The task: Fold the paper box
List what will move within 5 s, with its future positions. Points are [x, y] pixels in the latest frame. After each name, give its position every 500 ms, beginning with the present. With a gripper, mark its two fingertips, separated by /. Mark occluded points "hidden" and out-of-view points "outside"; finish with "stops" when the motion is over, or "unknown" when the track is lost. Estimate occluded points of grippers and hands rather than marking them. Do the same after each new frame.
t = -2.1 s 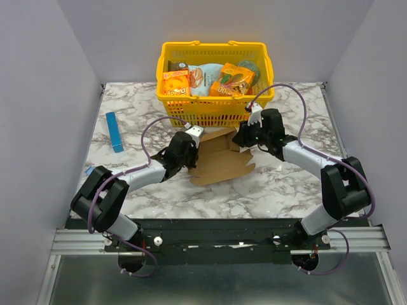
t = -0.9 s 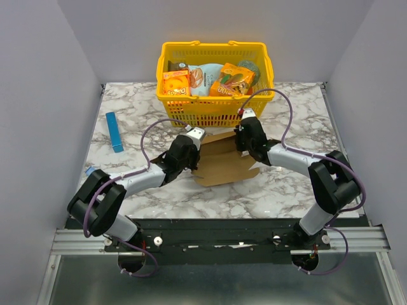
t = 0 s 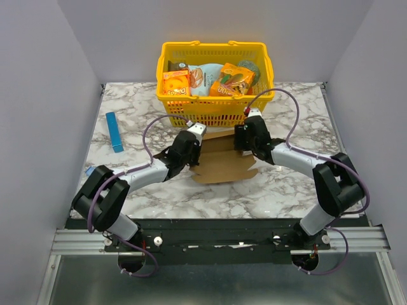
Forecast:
brown cardboard box: [223, 157] [220, 163] [213, 172] [207, 179] [208, 179] [208, 179] [209, 179] [209, 175] [210, 169] [213, 166] [215, 165]
robot's left gripper: [199, 154]/[200, 154] [203, 151]/[203, 151] [198, 161]/[198, 161] [193, 157]/[200, 162] [186, 154]/[202, 164] [172, 145]/[188, 146] [170, 138]/[186, 140] [167, 142]/[184, 144] [166, 141]/[182, 144] [163, 155]/[179, 156] [175, 166]/[186, 163]
robot's right gripper: [235, 142]/[248, 141] [231, 150]/[246, 144] [235, 152]/[249, 145] [231, 164]/[241, 161] [233, 161]/[245, 159] [216, 156]/[231, 146] [211, 164]/[223, 151] [214, 165]/[222, 156] [225, 168]/[236, 165] stops

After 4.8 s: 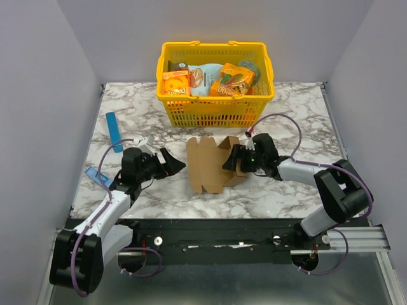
brown cardboard box: [215, 165] [216, 164] [219, 158] [216, 162] [209, 179] [206, 184] [205, 184] [208, 174] [215, 159] [216, 155] [215, 154]
robot's left gripper: [172, 167]/[185, 164] [190, 167]/[197, 166] [200, 157]/[200, 157] [196, 147]/[196, 147] [198, 166]/[198, 166] [197, 166]/[197, 166] [196, 165]/[196, 165] [190, 146]/[202, 161] [172, 136]/[189, 143] [177, 147]/[192, 153] [185, 141]/[196, 146]
robot's right gripper: [224, 167]/[237, 168] [224, 167]/[237, 168] [226, 166]/[240, 166] [237, 157]/[255, 153] [231, 159]/[245, 149] [225, 167]/[235, 155] [227, 162]/[228, 160] [230, 159]/[230, 159] [243, 149]/[243, 149] stops

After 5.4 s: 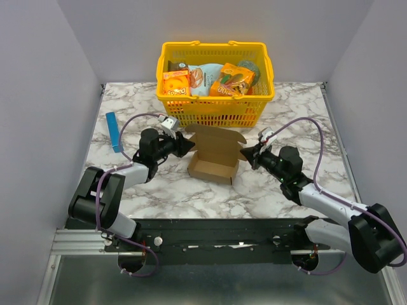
brown cardboard box: [215, 154] [221, 152] [226, 149] [226, 149] [226, 150] [227, 151] [228, 154] [228, 156] [229, 156] [230, 158] [230, 164]
robot's left gripper: [191, 141]/[195, 143] [198, 142]/[198, 142] [203, 141]/[203, 141] [204, 142]/[204, 142] [205, 143]/[205, 143] [207, 144]/[207, 144] [208, 148]/[208, 148] [209, 149]/[209, 149] [211, 149]/[211, 149] [212, 154]/[212, 154] [214, 162]/[214, 162]
robot's right gripper: [241, 150]/[241, 150] [243, 146]/[243, 146] [250, 140]/[250, 140] [247, 139]/[247, 139] [248, 142]/[248, 142] [248, 144]/[248, 144] [248, 148]/[248, 148] [249, 152]/[249, 152] [250, 152]/[250, 152] [251, 152]/[251, 152] [245, 159]/[255, 159]

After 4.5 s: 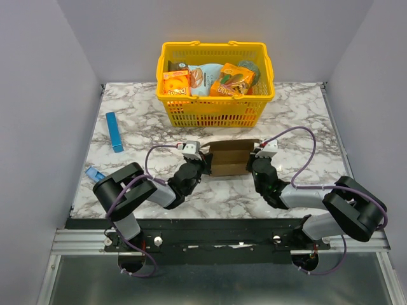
brown cardboard box: [230, 158] [230, 164] [232, 163] [233, 163] [233, 164] [231, 166] [228, 169] [229, 169] [230, 170] stops
robot's left gripper: [212, 154]/[212, 154] [214, 162]/[214, 162] [210, 161]/[210, 161] [211, 160]/[211, 160] [212, 160]/[212, 160] [198, 163]/[216, 170] [198, 167]/[216, 177] [201, 162]/[216, 173] [208, 166]/[218, 167] [213, 170]/[222, 170] [205, 168]/[215, 168]
robot's right gripper: [251, 152]/[251, 152] [245, 159]/[255, 159] [240, 166]/[255, 162] [247, 169]/[259, 164] [229, 153]/[243, 151] [226, 157]/[240, 156] [225, 159]/[238, 158] [227, 159]/[240, 159] stops

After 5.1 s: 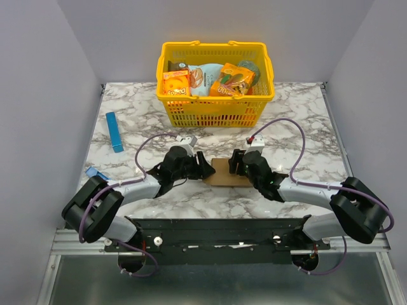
brown cardboard box: [231, 173] [234, 174] [235, 175] [235, 175] [236, 172] [238, 167] [238, 167] [239, 166] [243, 165] [238, 159] [217, 148]
robot's left gripper: [206, 169]/[214, 170] [211, 169]/[214, 169] [204, 166]/[216, 168] [189, 156]/[203, 158] [196, 161]/[208, 166] [203, 164]/[212, 171] [213, 162]/[217, 166] [216, 166]/[220, 170] [221, 168]/[222, 170] [224, 168]/[224, 168] [211, 158]/[211, 158]
robot's right gripper: [229, 160]/[243, 159] [230, 163]/[249, 161] [222, 175]/[237, 162] [224, 178]/[236, 161] [227, 180]/[236, 162] [227, 176]/[235, 161] [227, 176]/[235, 161] [228, 176]/[236, 161] [229, 177]/[238, 161] [227, 172]/[240, 155] [225, 175]/[238, 156]

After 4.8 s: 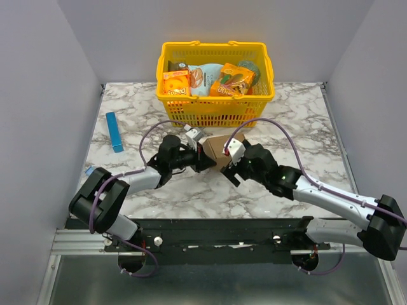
brown cardboard box: [224, 151] [207, 144] [200, 143] [195, 144] [195, 144] [199, 146] [203, 150] [221, 167] [231, 173] [225, 166] [223, 165]
robot's left gripper: [217, 163]/[217, 163] [202, 152]/[202, 152] [193, 150]/[193, 150] [192, 151]/[192, 151] [192, 152]/[192, 152] [192, 152]/[192, 152] [166, 136]/[173, 133] [156, 142]/[168, 142] [177, 160]/[189, 167] [178, 158]/[190, 166] [180, 150]/[193, 159]
robot's right gripper: [227, 172]/[241, 154] [220, 173]/[232, 153] [206, 165]/[216, 145] [194, 165]/[201, 144] [191, 159]/[199, 139] [191, 155]/[196, 142] [199, 158]/[203, 144] [214, 175]/[217, 162] [226, 180]/[229, 168] [215, 171]/[217, 158] [211, 158]/[218, 138]

